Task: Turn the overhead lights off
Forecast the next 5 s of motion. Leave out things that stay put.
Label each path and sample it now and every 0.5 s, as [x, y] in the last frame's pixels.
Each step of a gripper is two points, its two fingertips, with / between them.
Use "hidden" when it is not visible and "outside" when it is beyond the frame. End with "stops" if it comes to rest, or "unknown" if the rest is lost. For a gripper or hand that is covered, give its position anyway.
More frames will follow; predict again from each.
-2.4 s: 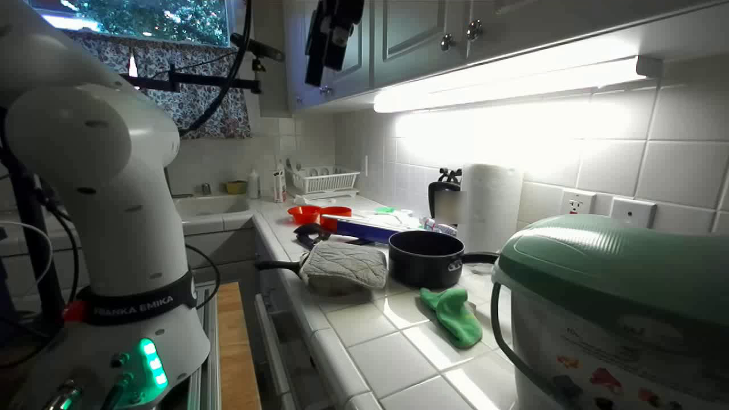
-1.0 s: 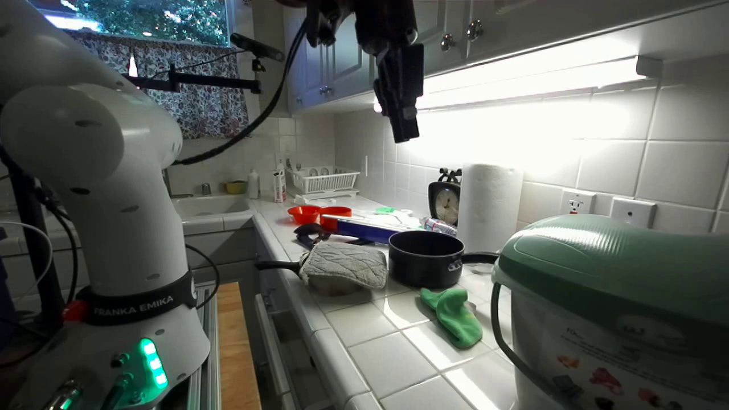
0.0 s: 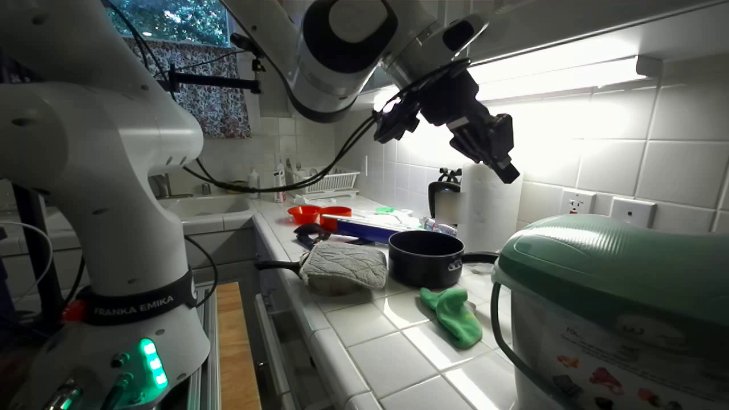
gripper: [514, 179]/[513, 179] [525, 172]/[524, 172] [527, 176]/[526, 176] [532, 172]/[531, 173] [556, 170]/[555, 170] [569, 163]/[569, 163] [568, 167]/[567, 167] [586, 188]/[585, 188] [586, 193]/[585, 193] [587, 184]/[586, 184] [607, 183]/[606, 183]

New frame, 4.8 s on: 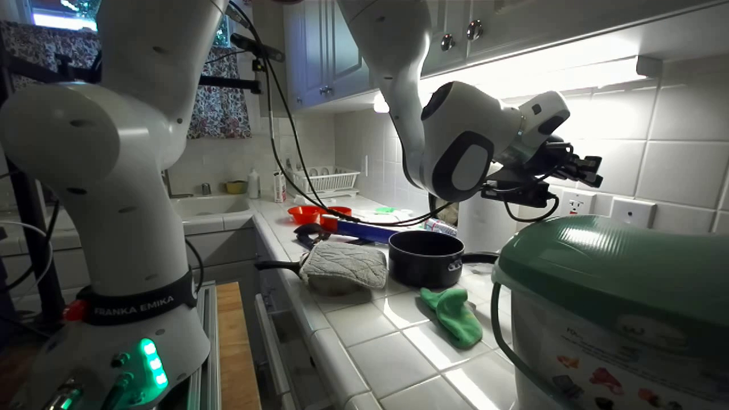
gripper: [598, 182]/[597, 182] [616, 189]/[615, 189] [622, 196]/[622, 196] [625, 199]/[624, 199] [617, 197]/[617, 197] [614, 195]/[614, 195] [625, 206]/[625, 206] [625, 211]/[624, 211] [627, 216]/[627, 216] stops

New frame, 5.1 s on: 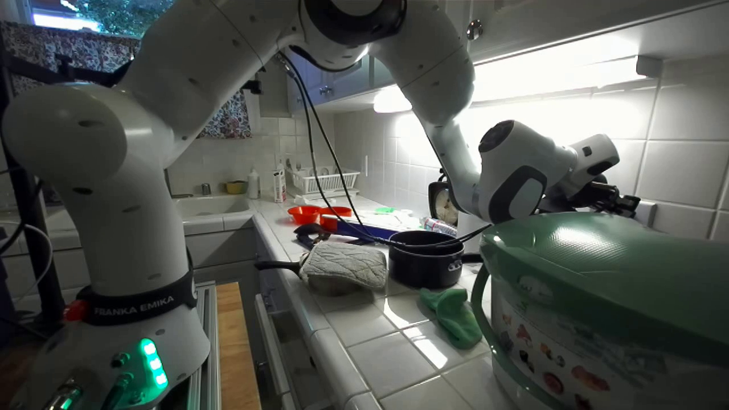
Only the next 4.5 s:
gripper: [631, 216]/[631, 216] [631, 217]/[630, 217] [624, 234]/[624, 234] [621, 219]/[621, 219] [584, 188]/[583, 188] [569, 171]/[569, 171] [557, 166]/[556, 166] [533, 168]/[520, 169] [504, 161]/[484, 165] [475, 175]/[455, 169]

